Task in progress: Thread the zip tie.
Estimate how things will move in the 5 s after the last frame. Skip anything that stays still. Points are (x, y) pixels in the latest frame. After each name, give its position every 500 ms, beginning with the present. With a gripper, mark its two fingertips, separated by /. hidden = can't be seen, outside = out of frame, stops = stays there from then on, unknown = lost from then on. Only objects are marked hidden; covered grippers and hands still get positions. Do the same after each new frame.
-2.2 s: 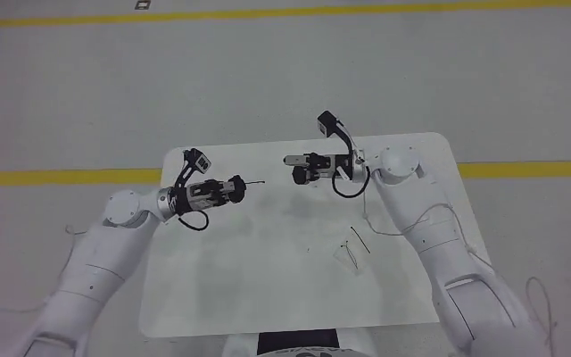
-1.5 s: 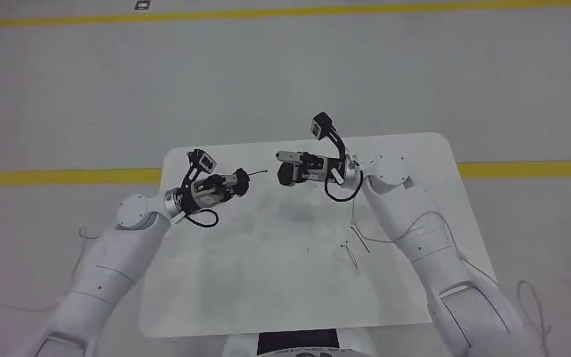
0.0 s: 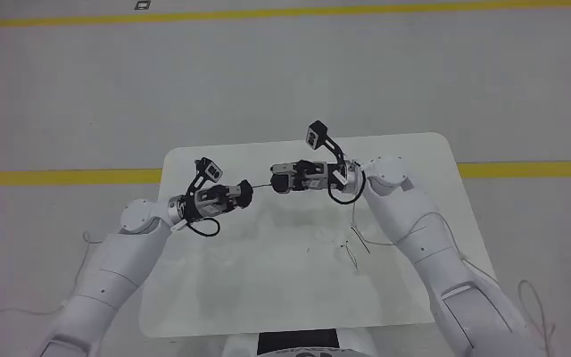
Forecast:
robot's left gripper: (252, 191)/(252, 191) (251, 189)/(251, 189) (251, 189)/(251, 189) (251, 189)/(251, 189) (251, 189)/(251, 189) (251, 189)/(251, 189) (256, 199)/(239, 179) (255, 208)/(232, 179) (259, 217)/(238, 191) stops
robot's right gripper: (272, 169)/(271, 183) (268, 180)/(268, 188) (267, 184)/(267, 186) (266, 181)/(267, 189) (266, 185)/(266, 187) (267, 186)/(267, 186) (270, 177)/(270, 178) (270, 179)/(270, 179) (267, 188)/(267, 189) (265, 191)/(265, 192) (264, 193)/(264, 193)

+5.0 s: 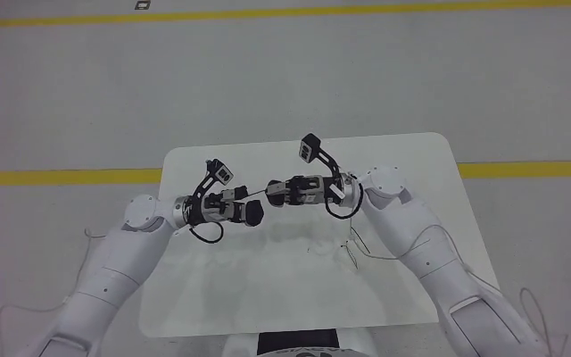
black zip tie: (252, 195) (250, 197) (252, 197) (252, 198) (252, 199) (251, 200) (249, 202) (246, 203) (244, 204) (240, 203) (247, 215)
robot's left gripper: (262, 215)/(243, 192) (264, 213)/(249, 195) (264, 208)/(257, 198) (263, 205)/(260, 199) (262, 202)/(262, 202) (263, 203)/(262, 201) (264, 203)/(262, 201) (262, 202)/(262, 202) (256, 206)/(256, 206) (253, 205)/(253, 205) (261, 220)/(261, 220)
robot's right gripper: (264, 193)/(264, 193) (262, 198)/(262, 198) (264, 197)/(264, 197) (265, 199)/(265, 200) (265, 201)/(265, 201) (265, 201)/(265, 202) (264, 203)/(264, 204) (265, 200)/(266, 201) (282, 171)/(283, 199) stops

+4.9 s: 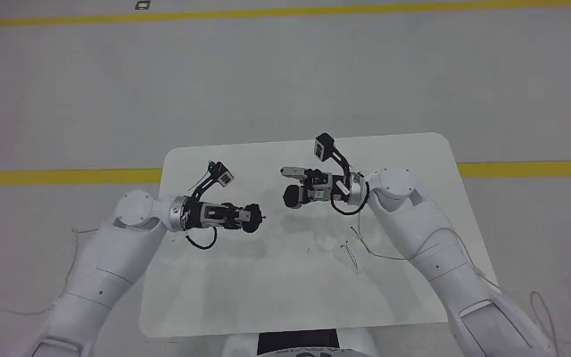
black zip tie: (247, 215) (245, 212) (237, 209) stops
robot's left gripper: (261, 219)/(261, 219) (258, 214)/(258, 214) (251, 211)/(251, 211) stops
robot's right gripper: (283, 170)/(284, 200) (283, 170)/(284, 200) (283, 170)/(284, 200) (283, 170)/(284, 200) (288, 170)/(294, 196) (297, 192)/(331, 200) (296, 192)/(330, 200) (294, 215)/(334, 211) (297, 227)/(340, 217) (303, 230)/(348, 219) (311, 249)/(356, 232)

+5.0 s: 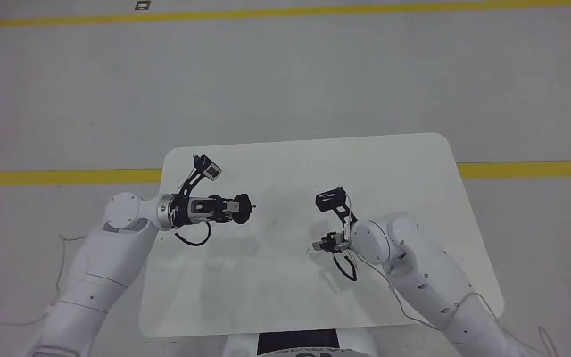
robot's right gripper: (311, 249)/(356, 232) (315, 252)/(360, 234) (318, 253)/(363, 236) (322, 250)/(366, 235) (327, 252)/(372, 235) (341, 246)/(362, 238) (345, 245)/(365, 239) (348, 245)/(366, 239) (348, 244)/(365, 239) (352, 243)/(361, 240) (348, 244)/(367, 239)

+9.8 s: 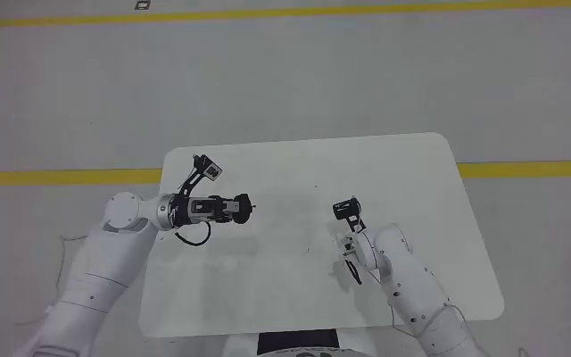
black zip tie: hidden hidden hidden hidden hidden (358, 235) (351, 220) (342, 203) (329, 191) (313, 197) (307, 194)
robot's right gripper: (351, 246)/(363, 242) (353, 246)/(361, 243) (355, 245)/(359, 244) (356, 245)/(357, 245) (358, 237)/(359, 236) (358, 227)/(359, 227) (349, 206)/(349, 206) (335, 196)/(335, 196) (336, 182)/(337, 182) (316, 191)/(317, 191) (311, 192)/(312, 192)

